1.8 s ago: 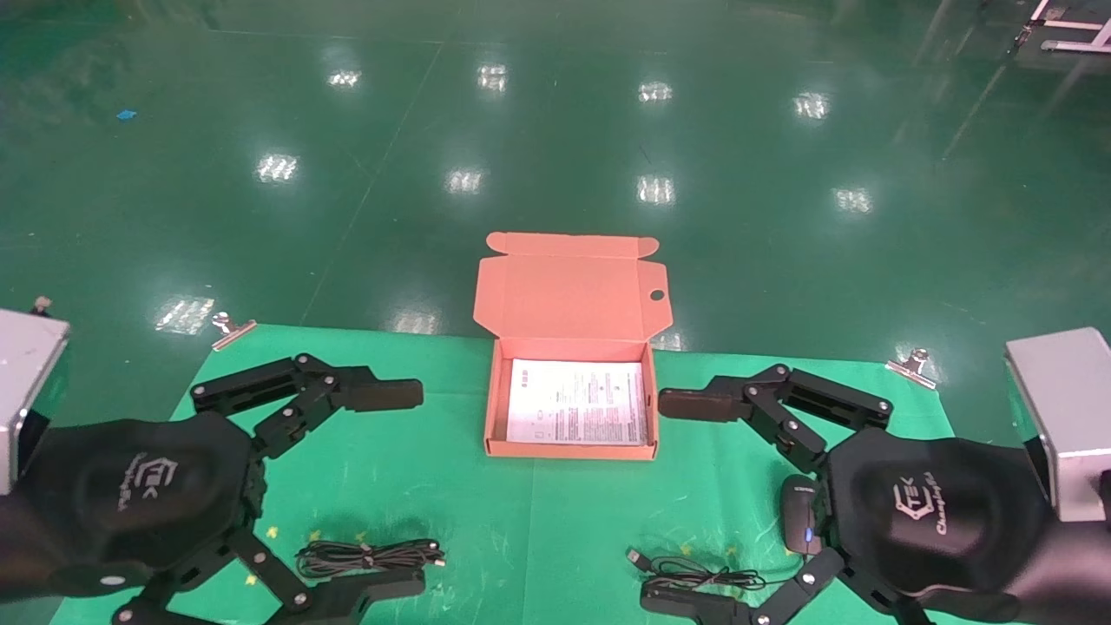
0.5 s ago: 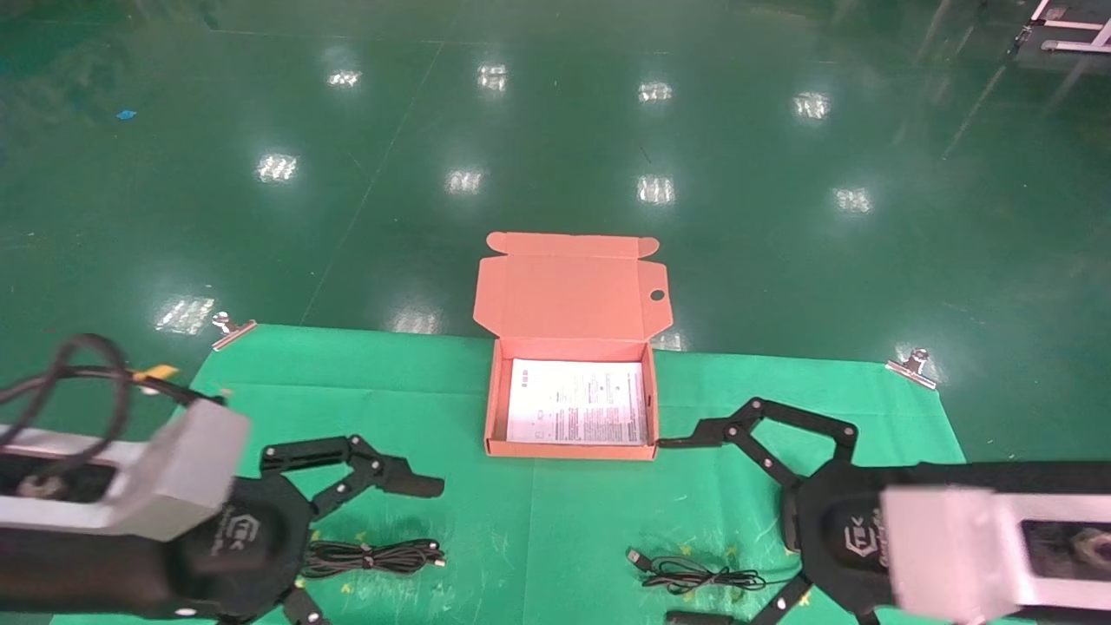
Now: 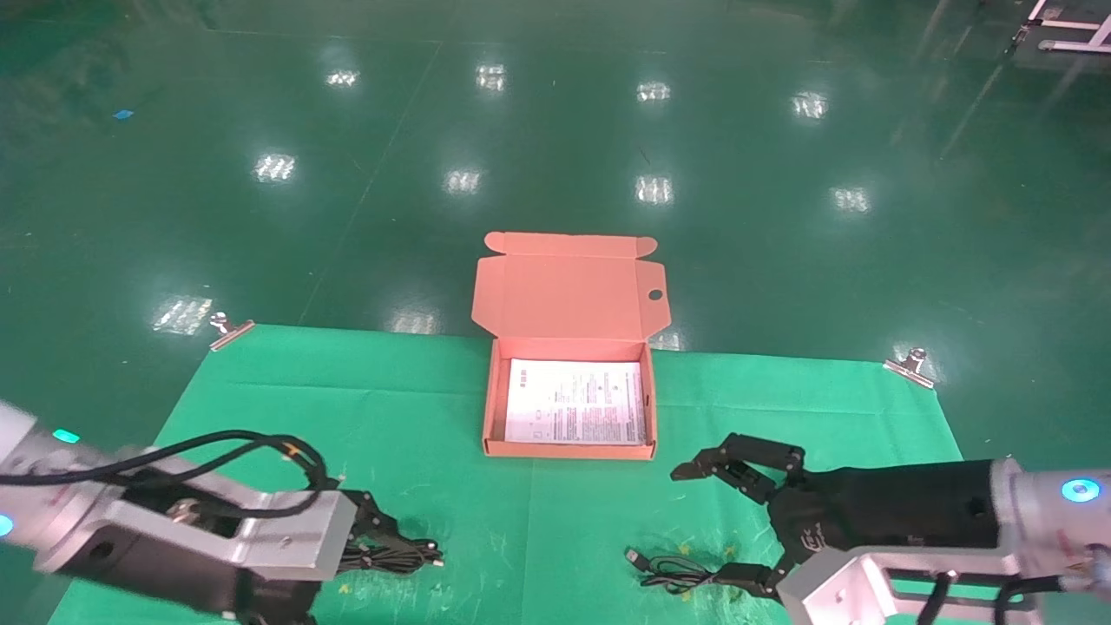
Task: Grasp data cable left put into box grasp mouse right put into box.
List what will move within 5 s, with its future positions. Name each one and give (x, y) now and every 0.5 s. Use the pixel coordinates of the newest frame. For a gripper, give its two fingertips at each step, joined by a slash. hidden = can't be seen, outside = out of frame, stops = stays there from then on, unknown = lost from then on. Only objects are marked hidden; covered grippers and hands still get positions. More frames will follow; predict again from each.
black bundled data cable: (370, 557) (370, 557) (370, 557) (370, 557) (370, 557) (370, 557) (371, 558) (372, 558) (360, 500) (366, 363) (392, 242)
black wired mouse: (795, 519) (795, 519) (795, 519) (795, 519) (795, 519) (795, 519) (795, 519) (796, 516) (775, 458) (696, 327) (591, 234)
robot's left gripper: outside/(406, 565) outside/(375, 552) (354, 615)/(380, 539) (364, 603)/(375, 532) (366, 603)/(373, 534) (368, 600)/(373, 538) (372, 591)/(375, 550) (374, 578)/(376, 564) (357, 529)/(358, 521) (360, 377)/(362, 369) (382, 248)/(382, 240)
robot's right gripper: (720, 576)/(687, 493) (747, 586)/(705, 522) (741, 621)/(703, 553) (721, 615)/(691, 546) (728, 596)/(702, 530) (725, 587)/(703, 526) (719, 579)/(703, 536) (713, 564)/(707, 549) (740, 459)/(739, 454) (680, 248)/(680, 243) (573, 147)/(574, 141)

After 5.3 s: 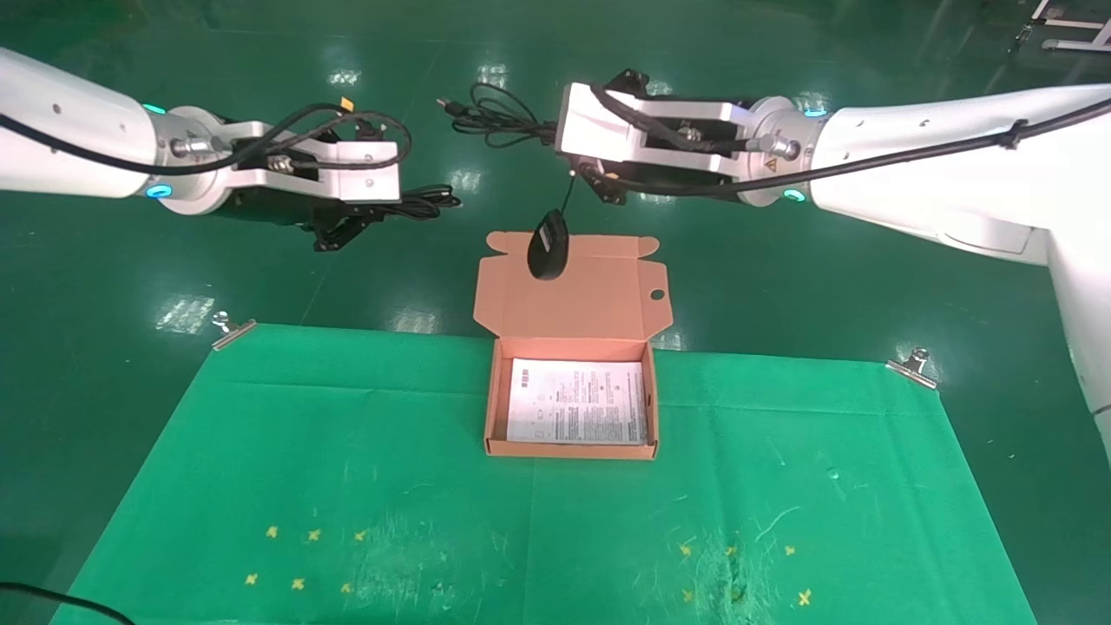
black bundled data cable: (385, 205) (340, 264) (309, 286) (278, 307) (302, 319) (342, 330) (445, 342) (531, 353) (549, 365) (563, 380) (566, 399)
black wired mouse: (545, 231) (566, 286) (542, 337) (517, 387) (536, 401) (550, 412) (551, 412) (552, 413) stops
robot's left gripper: (374, 229)/(374, 220) (330, 278)/(330, 269) (271, 318)/(271, 309) (263, 323)/(263, 315) (267, 326)/(267, 318) (343, 345)/(343, 337) (473, 347)/(474, 340) (529, 361)/(530, 354) (557, 378)/(558, 371) (551, 378)/(553, 365) (526, 304)/(528, 266)
robot's right gripper: (547, 144)/(548, 138) (531, 197)/(532, 191) (516, 274)/(516, 269) (518, 334)/(518, 329) (564, 358)/(565, 353) (588, 360)/(590, 348) (683, 345)/(691, 311) (745, 357)/(762, 301) (761, 370)/(778, 306) (761, 367)/(778, 304) (761, 300)/(780, 231)

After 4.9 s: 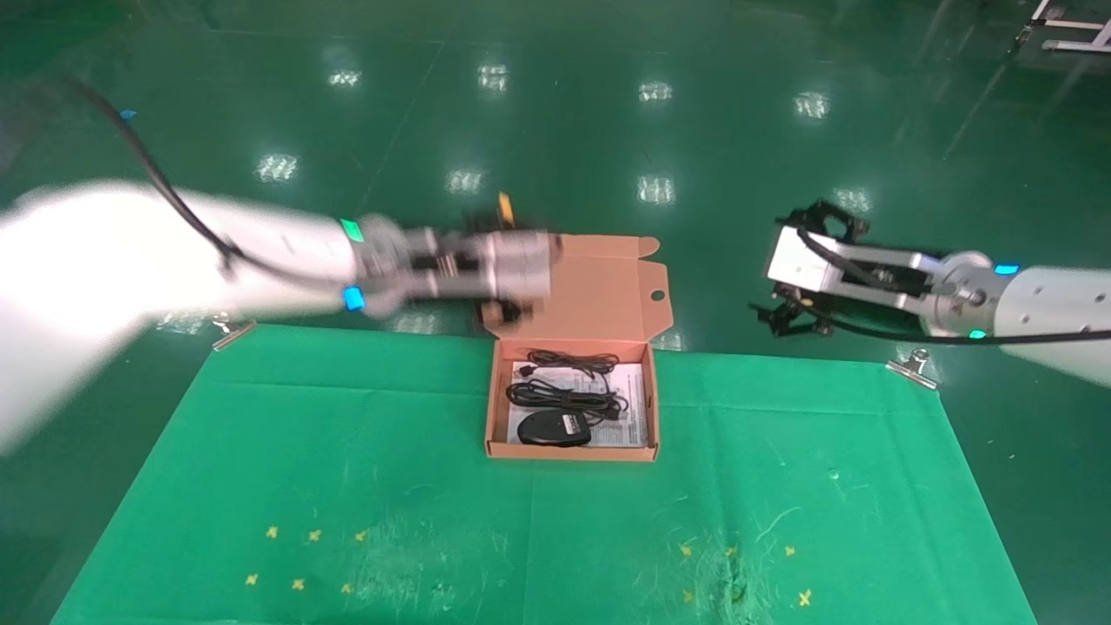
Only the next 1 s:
robot's left gripper: (530, 318)/(532, 287) (529, 333)/(524, 273) (539, 399)/(521, 325)
robot's right gripper: (760, 314)/(779, 247) (745, 315)/(763, 245) (694, 376)/(719, 305)

